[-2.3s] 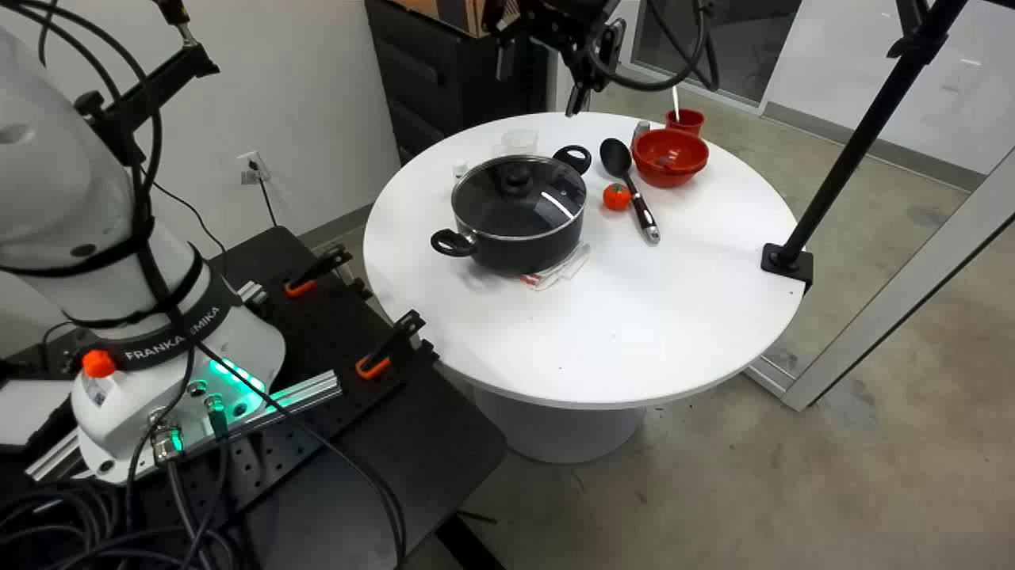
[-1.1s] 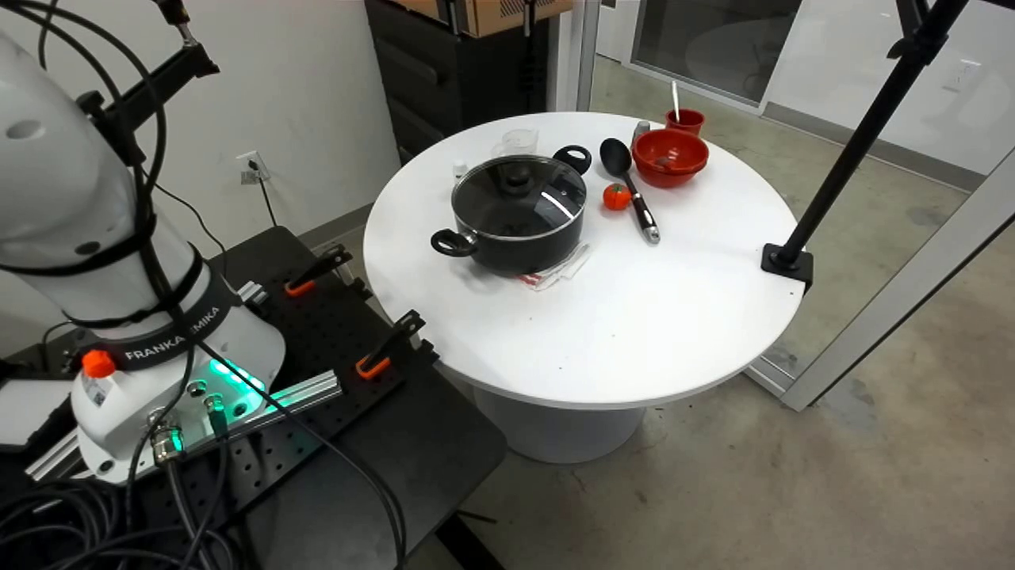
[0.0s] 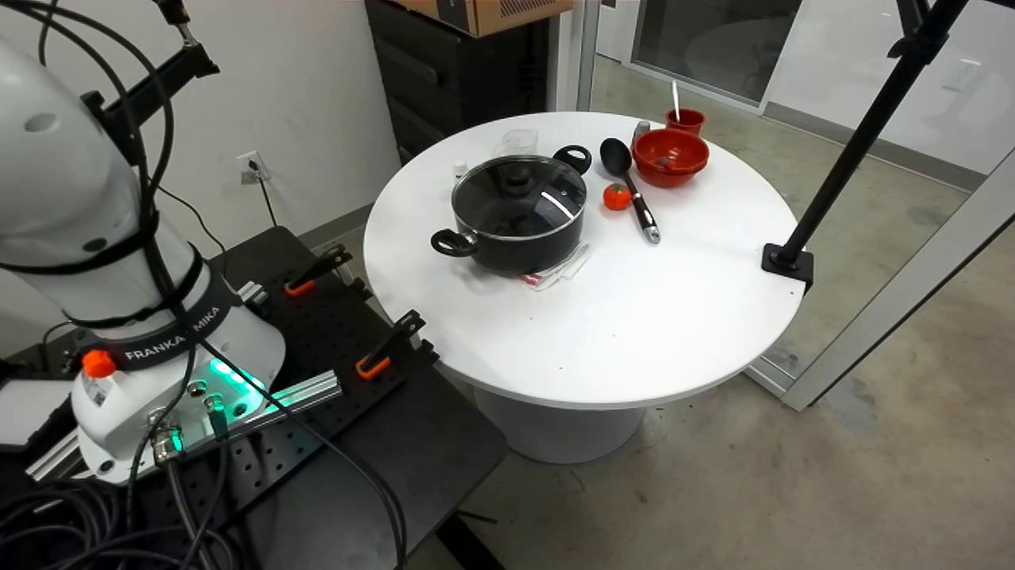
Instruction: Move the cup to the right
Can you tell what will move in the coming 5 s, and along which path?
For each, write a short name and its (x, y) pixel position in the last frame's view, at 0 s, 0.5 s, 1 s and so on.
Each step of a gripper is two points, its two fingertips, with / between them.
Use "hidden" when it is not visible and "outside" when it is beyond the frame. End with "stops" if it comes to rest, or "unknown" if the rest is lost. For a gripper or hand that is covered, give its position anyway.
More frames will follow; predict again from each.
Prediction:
gripper: (518, 1)/(459, 6) outside outside (526, 25)/(482, 31) (500, 64)/(460, 70) (498, 88)/(461, 101) (512, 80)/(475, 94) (510, 95)/(473, 108) (528, 101)/(492, 113) (527, 112)/(492, 122) (530, 128)/(495, 137)

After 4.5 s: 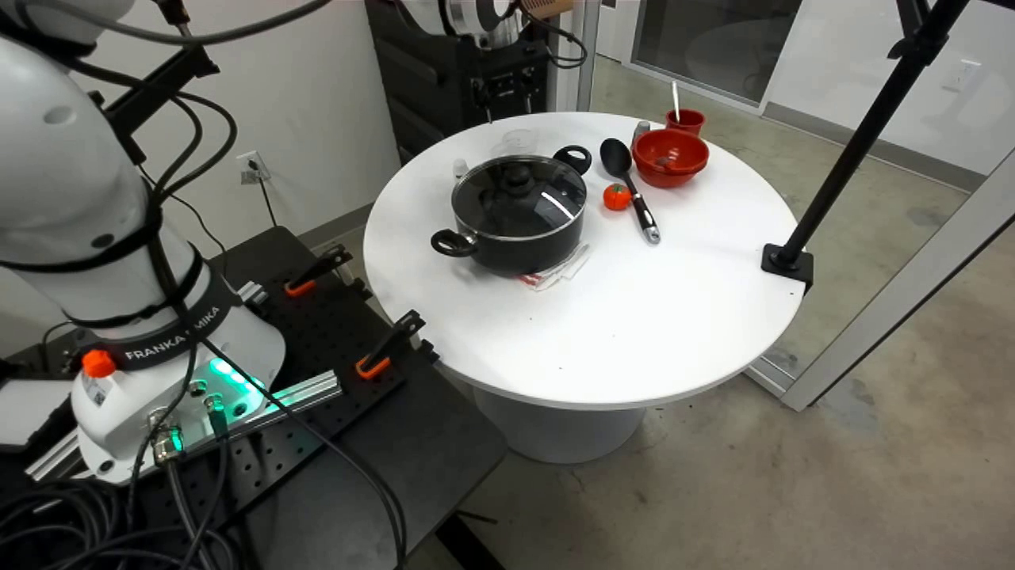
gripper: (527, 112)/(492, 123) (530, 129)/(495, 138) (528, 133)/(504, 139) (531, 124)/(497, 133) (533, 120)/(499, 130) (533, 132)/(498, 141) (533, 142)/(498, 150) (535, 135)/(498, 144) (527, 131)/(489, 140) (525, 138)/(488, 148) (531, 150)/(493, 160)

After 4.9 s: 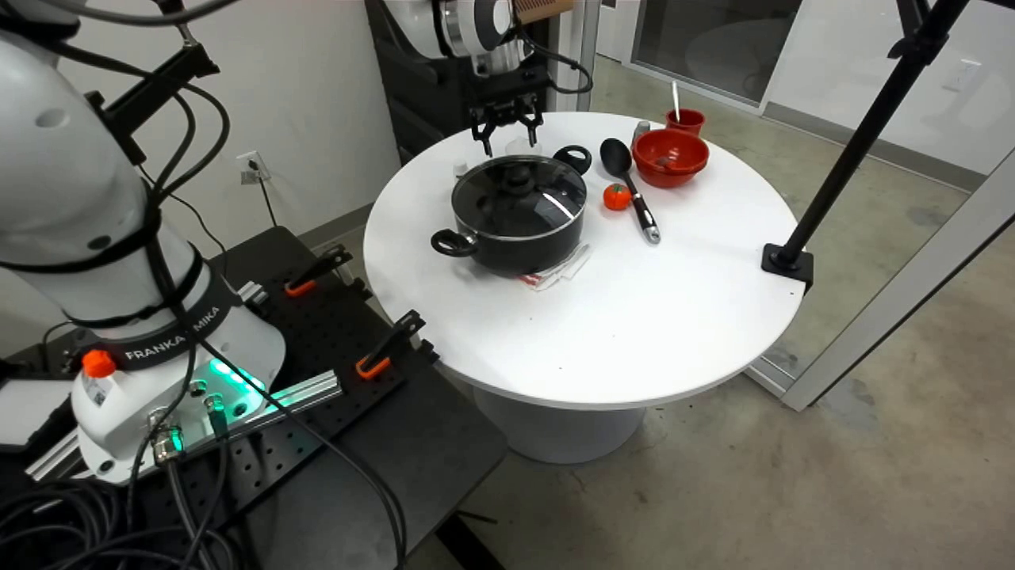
clear plastic measuring cup: (520, 157) (521, 158) (522, 158) (522, 158) (522, 159) (524, 159) (536, 149) (561, 122) (600, 97) (639, 73) (662, 87)
gripper: (531, 146)/(493, 156) (530, 149)/(492, 160) (524, 143)/(488, 155) (532, 145)/(496, 156) (518, 154)/(487, 163) (509, 162)/(498, 165) (523, 154)/(522, 155) (542, 117)/(541, 117) (563, 48)/(562, 48) (614, 22)/(613, 23) (652, 87)/(651, 87)

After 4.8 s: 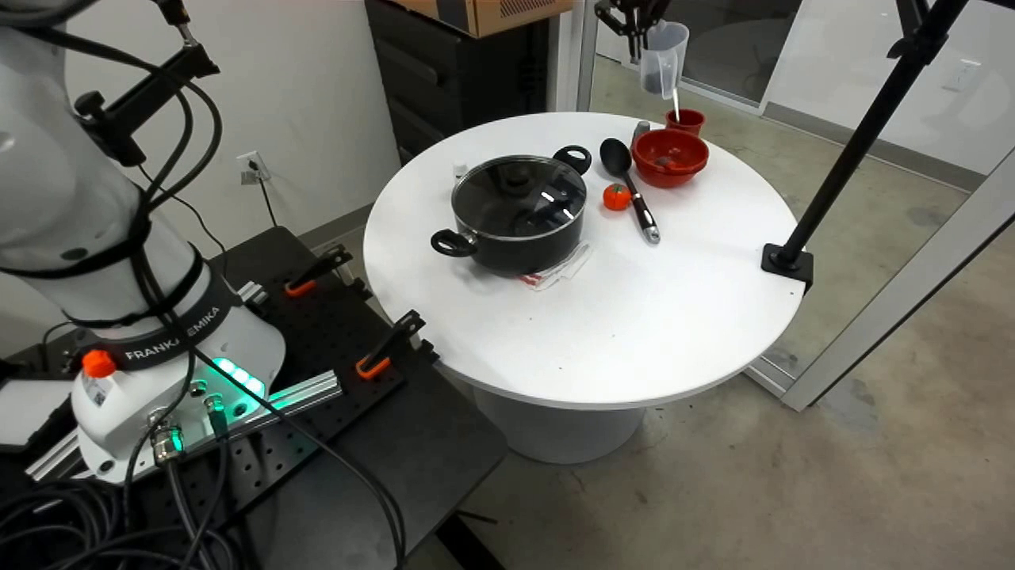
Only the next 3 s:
clear plastic measuring cup: (663, 59) (661, 130) (660, 201) (644, 238) (626, 269) stops
gripper: (640, 57)/(639, 58) (662, 129)/(660, 129) (642, 193)/(641, 193) (618, 244)/(617, 244) (608, 258)/(605, 256) (623, 261)/(594, 250) (654, 230)/(607, 217)

